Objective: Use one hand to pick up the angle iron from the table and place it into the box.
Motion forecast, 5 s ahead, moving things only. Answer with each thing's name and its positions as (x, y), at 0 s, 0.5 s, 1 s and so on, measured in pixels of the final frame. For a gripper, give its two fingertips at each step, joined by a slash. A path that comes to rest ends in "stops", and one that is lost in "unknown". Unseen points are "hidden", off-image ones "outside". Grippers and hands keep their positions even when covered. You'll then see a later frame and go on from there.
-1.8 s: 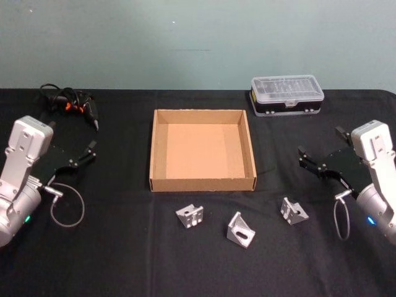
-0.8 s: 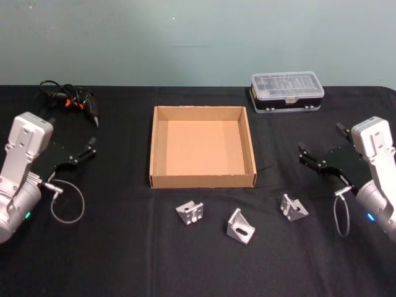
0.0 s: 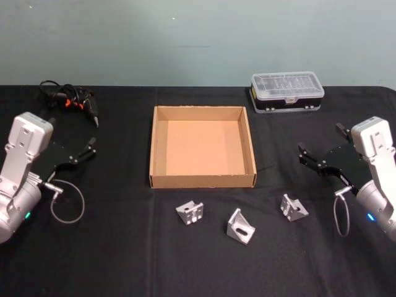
silver angle bracket: (293, 210) (293, 210) (293, 210) (293, 210) (293, 210) (293, 210) (293, 210) (293, 210) (293, 210) (294, 210) (298, 202)
robot's right gripper: (303, 147)/(338, 129) (303, 147)/(338, 129) (303, 147)/(338, 129) (299, 163)/(334, 143) (300, 197)/(335, 172) (286, 219)/(317, 196) (279, 217)/(311, 196) (279, 216)/(311, 195) (283, 213)/(306, 198) (292, 208)/(299, 203) (295, 206)/(298, 204)

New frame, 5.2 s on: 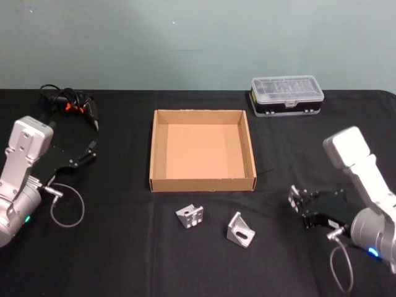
silver angle bracket: (299, 199) (270, 146) (244, 123) (228, 125) (223, 131) (212, 145) stops
robot's right gripper: (298, 198)/(301, 196) (273, 147)/(276, 145) (240, 116)/(243, 115) (224, 124)/(227, 122) (222, 126)/(225, 125) (216, 129)/(229, 121) (210, 133)/(236, 118) (210, 134)/(236, 117) (207, 138)/(234, 120) (221, 173)/(247, 150) (224, 223)/(246, 192)

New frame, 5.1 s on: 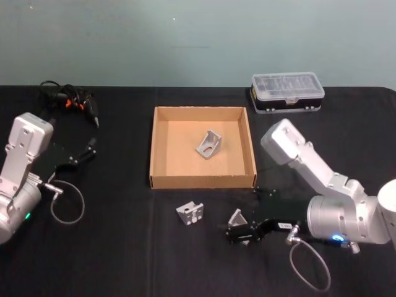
silver angle bracket: (240, 229) (240, 229) (240, 229) (240, 229) (240, 227) (238, 215) (230, 171) (237, 146) (238, 128) (232, 123) (230, 131)
robot's right gripper: (223, 229)/(244, 197) (222, 236)/(243, 203) (221, 236)/(243, 205) (223, 234)/(242, 207) (227, 227)/(238, 213) (228, 221)/(238, 207) (218, 170)/(229, 156) (227, 136)/(239, 126) (228, 123)/(240, 114) (220, 117)/(233, 109) (218, 118)/(231, 110)

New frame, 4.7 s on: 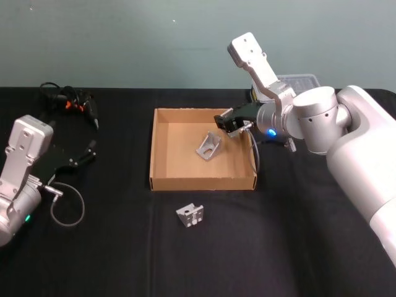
silver angle bracket: (230, 123) (231, 137) (234, 133) (237, 130) (238, 127) stops
robot's right gripper: (219, 118)/(231, 110) (217, 119)/(231, 110) (211, 123)/(238, 106) (211, 123)/(238, 106) (201, 128)/(227, 108) (197, 151)/(224, 127) (183, 193)/(209, 164) (180, 220)/(204, 191) (179, 227)/(203, 199) (178, 227)/(201, 200) (179, 226)/(200, 201)

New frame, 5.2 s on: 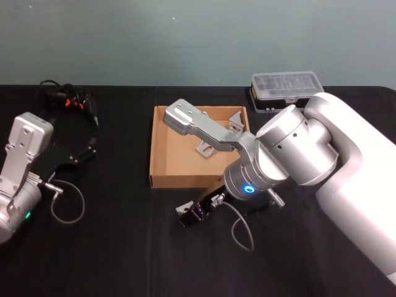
silver angle bracket: (189, 212) (186, 213) (183, 212) (181, 192) (179, 160) (179, 141) (179, 142) (178, 144) (177, 148) (177, 151) (177, 153)
robot's right gripper: (181, 223)/(198, 203) (185, 219)/(195, 207) (190, 213)/(192, 211) (190, 213)/(192, 211) (187, 166)/(189, 163) (185, 144)/(187, 141) (184, 146)/(186, 143) (183, 149)/(185, 147) (179, 153)/(188, 144) (175, 155)/(195, 136) (179, 139)/(205, 115)

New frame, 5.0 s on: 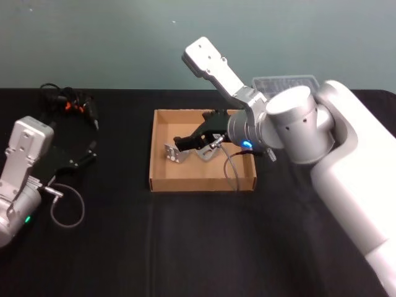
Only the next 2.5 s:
robot's right gripper: (179, 139)/(205, 115) (198, 133)/(228, 109) (209, 135)/(242, 113) stops

